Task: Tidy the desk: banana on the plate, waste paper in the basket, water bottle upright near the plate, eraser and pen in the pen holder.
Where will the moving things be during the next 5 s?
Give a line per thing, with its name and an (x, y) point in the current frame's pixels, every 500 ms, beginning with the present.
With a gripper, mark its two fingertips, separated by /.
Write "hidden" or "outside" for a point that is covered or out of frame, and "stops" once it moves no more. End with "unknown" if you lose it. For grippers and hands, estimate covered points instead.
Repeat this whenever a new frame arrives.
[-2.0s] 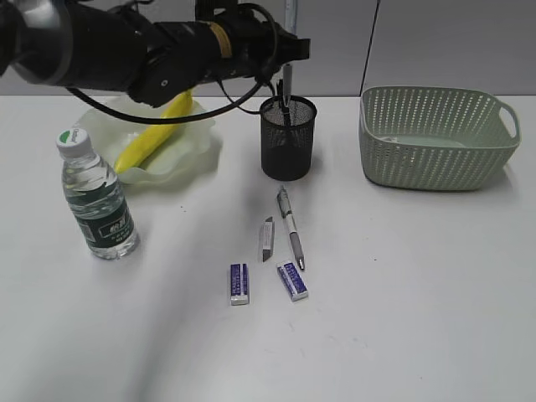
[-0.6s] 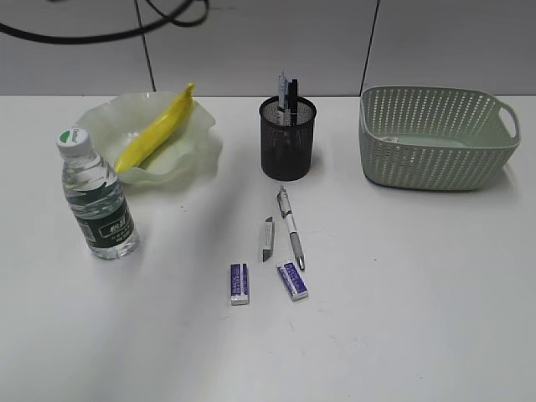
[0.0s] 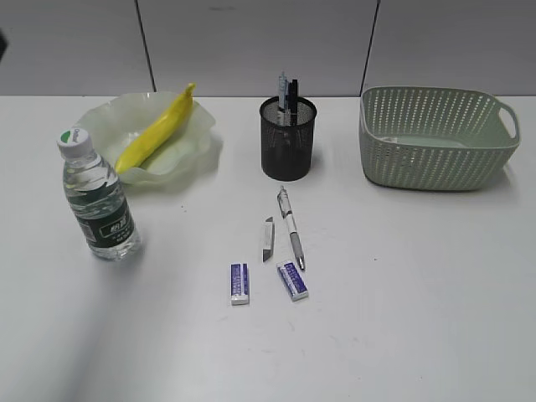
white and grey pen: (291, 228) (291, 228) (291, 228) (291, 228) (291, 228) (296, 228) (274, 154) (257, 80) (265, 62) (283, 80) (281, 125)
robot's right gripper: outside outside/(490, 133) (441, 125)/(476, 111) (303, 167)/(331, 158) (284, 213)/(309, 204) (285, 229)/(302, 222) (268, 158)/(276, 156) (250, 44)/(259, 42) (282, 30)/(290, 29) (279, 74)/(290, 72) (278, 61)/(309, 56)

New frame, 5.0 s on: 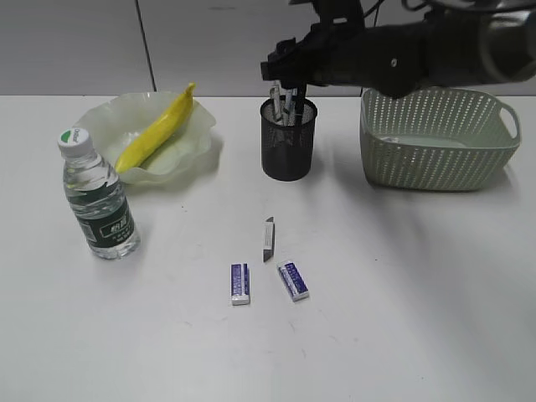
purple and white eraser: (240, 284) (240, 284) (240, 284) (240, 284) (240, 284) (240, 284) (240, 284) (235, 284) (240, 253) (287, 122) hidden
robot's left gripper: outside outside outside outside outside (220, 211)/(242, 211) (221, 264)/(257, 266) (226, 286)/(252, 287) (227, 255)/(242, 257) (294, 101)/(308, 99) (297, 90)/(309, 90)
robot's right gripper: (276, 63)/(306, 58) (389, 102)/(428, 88) outside outside outside stops

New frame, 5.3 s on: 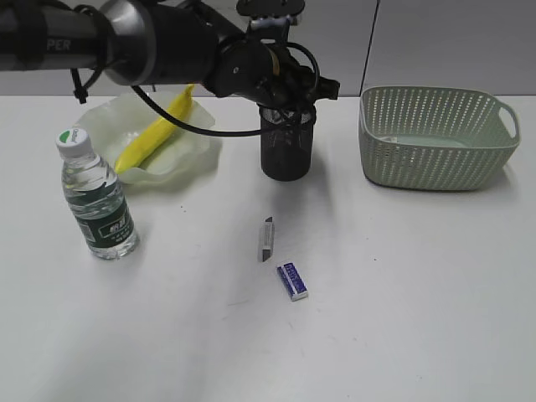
purple and white eraser: (292, 281) (292, 281) (292, 281) (292, 281) (292, 281) (292, 281) (292, 281) (292, 281) (292, 281) (302, 278) (289, 152)
robot's left gripper: (297, 98)/(309, 99) (285, 98)/(303, 100) (260, 53)/(285, 54) (111, 0)/(147, 9) outside outside outside stops
robot's right gripper: outside outside outside outside outside outside outside (319, 205)/(350, 185) (278, 269)/(308, 254) (289, 282)/(307, 272) (267, 159)/(282, 153)

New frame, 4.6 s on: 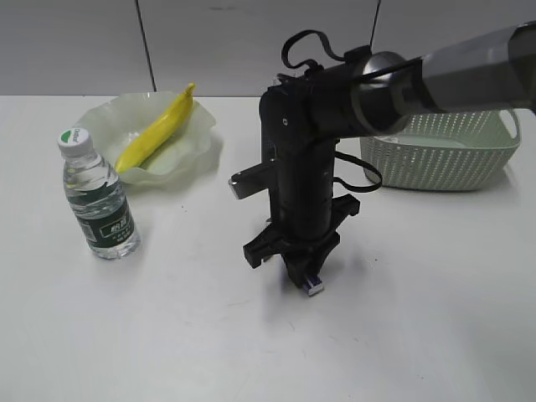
purple and white eraser: (307, 276) (282, 104) (290, 95) hidden hidden hidden hidden hidden hidden hidden hidden
grey and white eraser: (268, 239) (268, 239) (268, 239) (268, 239) (268, 239) (268, 239) (268, 239) (268, 239) (268, 239) (265, 239) (271, 199)
robot's left gripper: outside outside outside outside outside outside outside (32, 193)/(55, 198) (248, 208)/(273, 210) (256, 215)/(280, 221) (268, 228)/(274, 229)
robot's right gripper: (295, 278)/(308, 271) (270, 94)/(286, 88) (283, 85)/(296, 80) (268, 103)/(298, 90) (365, 115)/(403, 97) (529, 232)/outside outside outside stops

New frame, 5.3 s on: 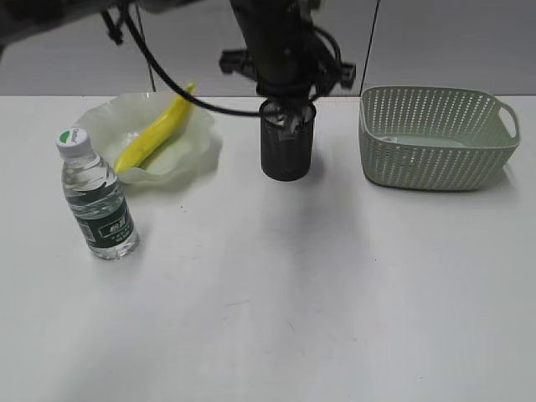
grey and white eraser: (291, 119) (289, 107) (291, 114) stops
robot's left gripper: (292, 109)/(298, 110) (290, 65)/(296, 65) (279, 90)/(305, 90) (213, 21)/(247, 22) outside outside outside stops

